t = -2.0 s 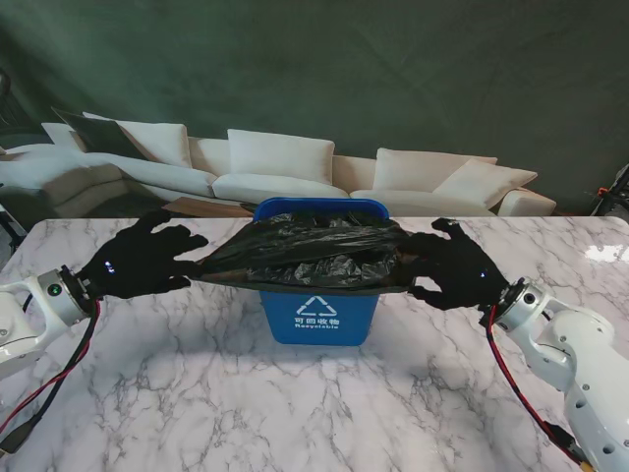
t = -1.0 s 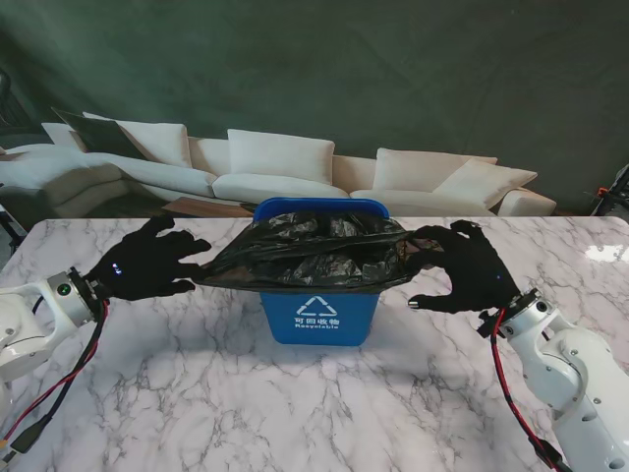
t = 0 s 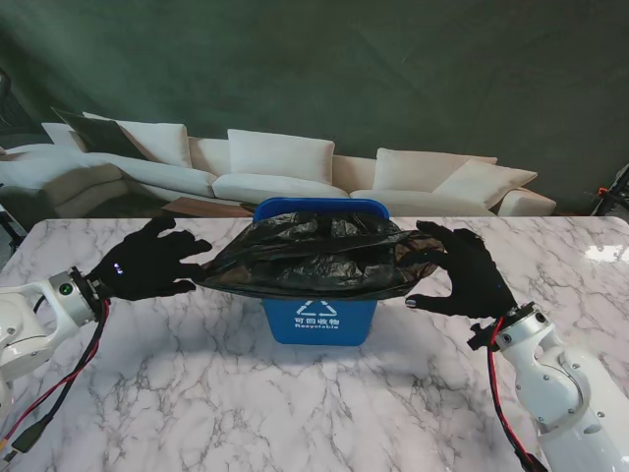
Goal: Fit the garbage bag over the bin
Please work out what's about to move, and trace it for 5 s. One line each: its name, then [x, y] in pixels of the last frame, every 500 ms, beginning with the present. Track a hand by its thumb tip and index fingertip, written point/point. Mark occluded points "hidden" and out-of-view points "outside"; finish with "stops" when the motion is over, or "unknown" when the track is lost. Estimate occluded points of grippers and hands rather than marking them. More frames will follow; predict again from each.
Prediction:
black garbage bag: [317, 258] [318, 258] [317, 259] [319, 257] [320, 256] [320, 256] [324, 255] [325, 252] stops
left hand: [196, 287]/[208, 272] [196, 287]/[209, 272] [197, 287]/[209, 272] [198, 288]/[210, 274] [199, 289]/[212, 274] [200, 289]/[212, 274] [197, 308]/[220, 255] [193, 298]/[217, 239] [194, 281]/[219, 221] [200, 271]/[222, 222] [195, 278]/[205, 216]
right hand: [405, 302]/[398, 262] [411, 303]/[404, 249] [403, 311]/[397, 246] [378, 308]/[369, 253] [359, 304]/[348, 260] [361, 298]/[347, 265] [369, 294]/[349, 266] stops

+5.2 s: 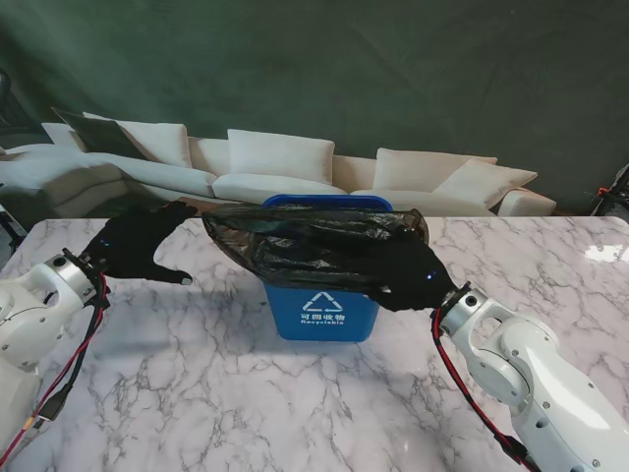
blue recycling bin: [325, 268] [325, 268] [325, 268] [329, 267] [328, 267] [324, 269] [315, 272] stops
left hand: [192, 281]/[197, 209] [178, 238]/[185, 187] [230, 225]/[244, 162] [272, 234]/[294, 181] [284, 213]/[296, 196] [281, 190]/[289, 180] [274, 192]/[282, 182] [273, 211]/[281, 198] [259, 191]/[262, 159] [269, 203]/[281, 175] [285, 295]/[316, 253]

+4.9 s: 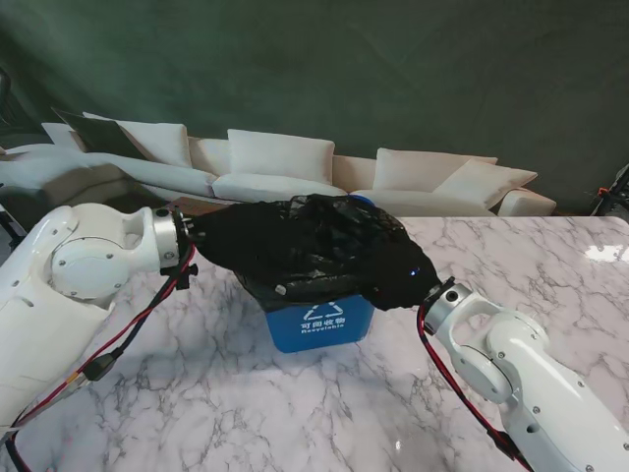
black garbage bag: [320, 254] [322, 252] [324, 250] [327, 251] [330, 251] [333, 251] [335, 252] [338, 253] stops
blue recycling bin: [317, 271] [317, 270] [318, 270] [322, 272] [327, 271] [330, 271] stops
left hand: [285, 292]/[316, 250] [286, 311]/[311, 269] [280, 310]/[313, 270] [278, 308]/[308, 274] [279, 307]/[307, 274] [280, 306]/[307, 273] [281, 307]/[308, 272] [285, 306]/[309, 271] [287, 305]/[312, 270] stops
right hand: [362, 293]/[346, 265] [360, 292]/[344, 264] [358, 299]/[344, 266] [347, 322]/[342, 271] [342, 316]/[339, 264] [346, 298]/[343, 248] [370, 256]/[372, 197] [386, 217]/[409, 179] [384, 221]/[408, 199] [387, 223]/[408, 209] [396, 223]/[404, 213]

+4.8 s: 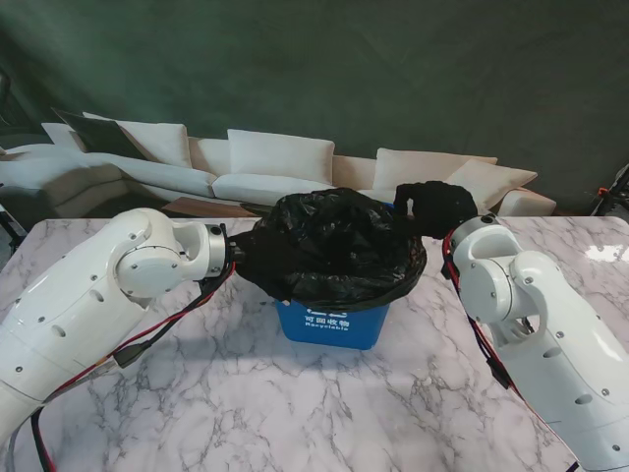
right hand: [392, 226]/[401, 215] [402, 219]/[409, 209] [412, 211]/[418, 202] [416, 224]/[423, 213] [425, 221]/[441, 198] [439, 221]/[461, 187] [427, 239]/[448, 200] [426, 239]/[446, 204] [431, 233]/[453, 203] [437, 232]/[458, 204] [442, 235]/[460, 208]

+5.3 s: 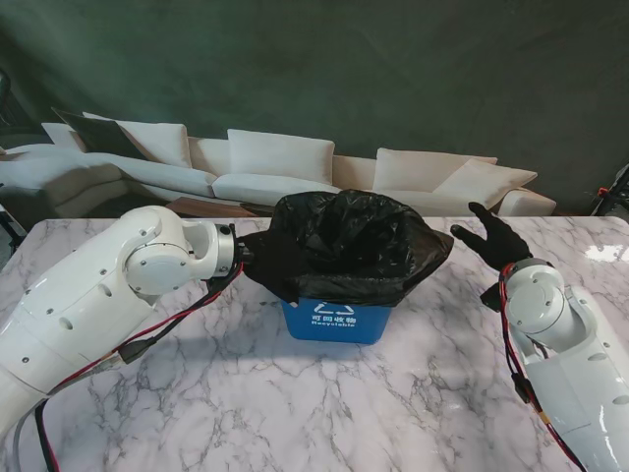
left hand: [297, 306]/[320, 265] [297, 306]/[320, 266] [298, 307]/[320, 267] [298, 307]/[320, 267] [298, 307]/[320, 268] [298, 307]/[320, 268] [298, 308]/[321, 268] [298, 308]/[322, 268] [294, 324]/[330, 264] [288, 318]/[336, 251] [280, 290]/[327, 231]
right hand: [451, 228]/[469, 205] [446, 225]/[451, 215] [424, 249]/[423, 238] [429, 250]/[432, 222] [436, 252]/[444, 204] [423, 287]/[422, 229] [408, 305]/[400, 247] [388, 302]/[376, 257] [387, 294]/[370, 261] [393, 292]/[373, 262] [395, 292]/[374, 262]

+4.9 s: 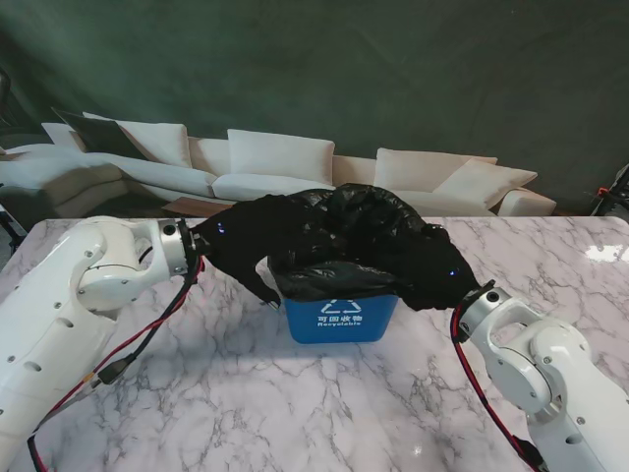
left hand: [278, 308]/[333, 244] [288, 198]/[296, 164] [296, 208]/[308, 182] [299, 215]/[309, 191] [297, 217]/[299, 188] [299, 216]/[297, 186] [299, 214]/[297, 185] [297, 213]/[296, 185] [295, 209]/[295, 181] [285, 195]/[284, 160] [257, 169]/[257, 132]
right hand: [395, 292]/[374, 262] [395, 293]/[374, 262] [389, 296]/[369, 263] [379, 301]/[363, 262] [370, 309]/[359, 261] [366, 312]/[358, 259] [366, 311]/[358, 258] [366, 310]/[358, 259] [365, 308]/[358, 256] [369, 292]/[367, 229] [396, 247]/[398, 180]

